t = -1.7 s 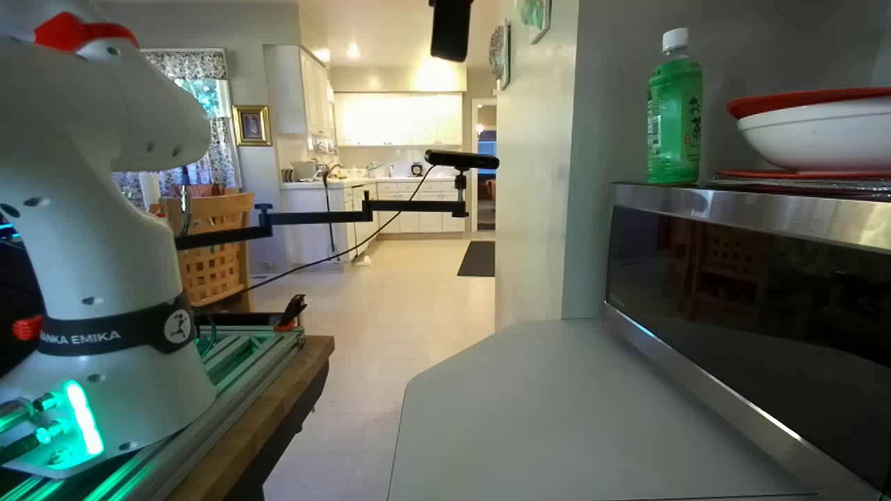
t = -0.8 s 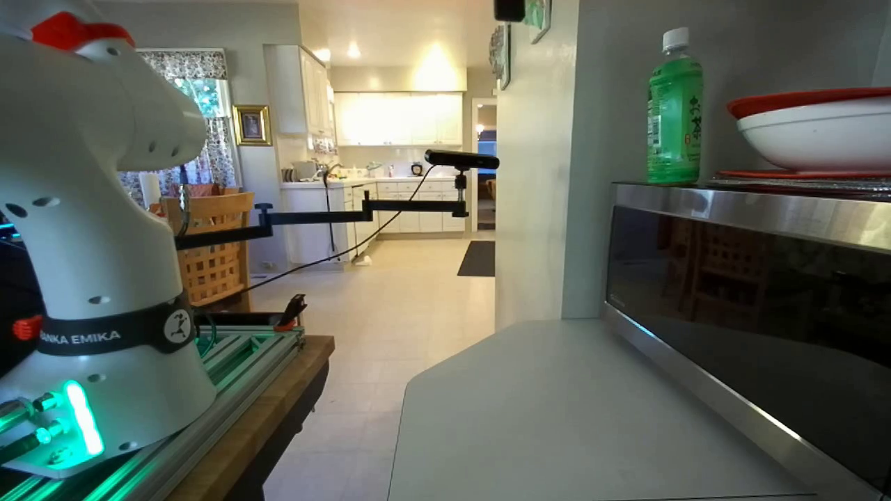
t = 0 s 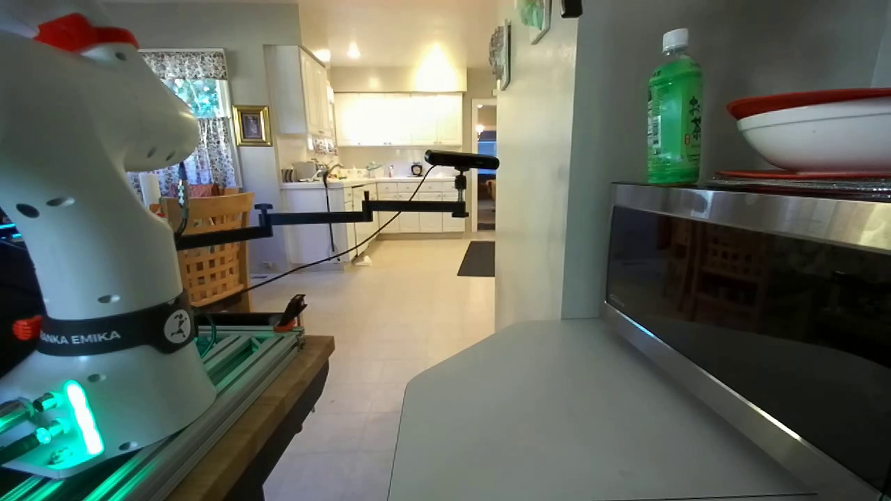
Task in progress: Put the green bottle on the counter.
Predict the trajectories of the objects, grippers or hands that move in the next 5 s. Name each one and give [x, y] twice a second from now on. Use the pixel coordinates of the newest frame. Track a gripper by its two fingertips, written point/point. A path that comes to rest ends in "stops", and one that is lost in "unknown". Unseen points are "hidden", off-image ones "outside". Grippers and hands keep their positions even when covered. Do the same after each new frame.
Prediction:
gripper: outside/[576, 13] outside/[583, 11] outside/[603, 12] outside/[617, 20] [698, 3]/[624, 31] [703, 17]/[631, 41] [700, 32]/[632, 52] [711, 35]/[642, 56] [699, 49]/[657, 61] [690, 52]/[663, 59] [660, 6]/[632, 16]

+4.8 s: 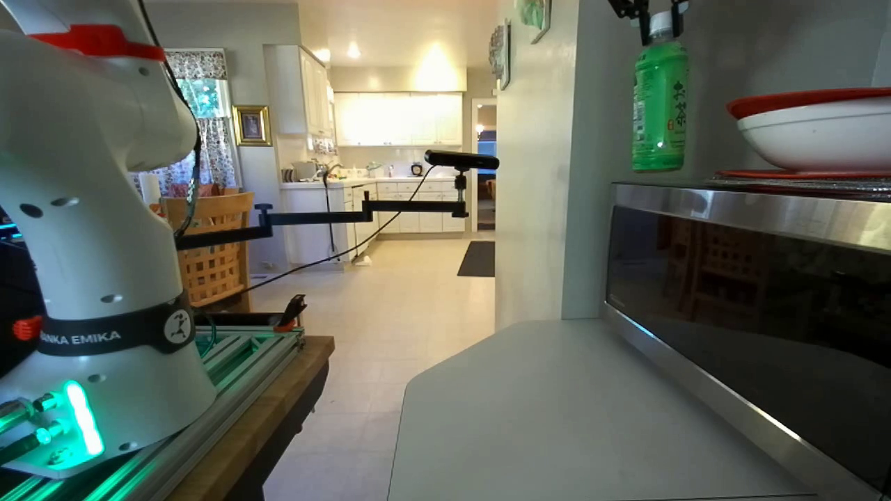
green tea bottle with white cap: [660, 99] [658, 130] [657, 160] [660, 195] [727, 296] [785, 409] [808, 442] [811, 449] [813, 456] [815, 461] [818, 465]
gripper: [678, 34]/[651, 42] [638, 0]/[609, 10] [671, 50]/[634, 60] [707, 88]/[662, 94] [789, 182]/[732, 179] [844, 330]/[777, 308] [870, 382]/[798, 351] [877, 421]/[805, 383] [873, 435]/[803, 394] [868, 438]/[801, 397] [877, 458]/[807, 413]

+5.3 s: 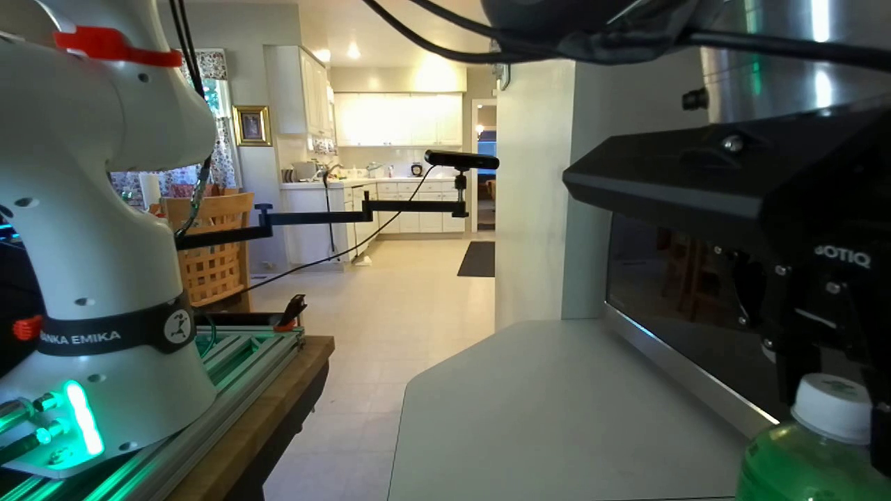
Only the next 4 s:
gripper: outside/[803, 407] outside/[777, 370] outside/[767, 206] [714, 85]/[621, 96] [704, 81]/[614, 93] [705, 112]/[617, 115] [704, 133]/[620, 134] stops

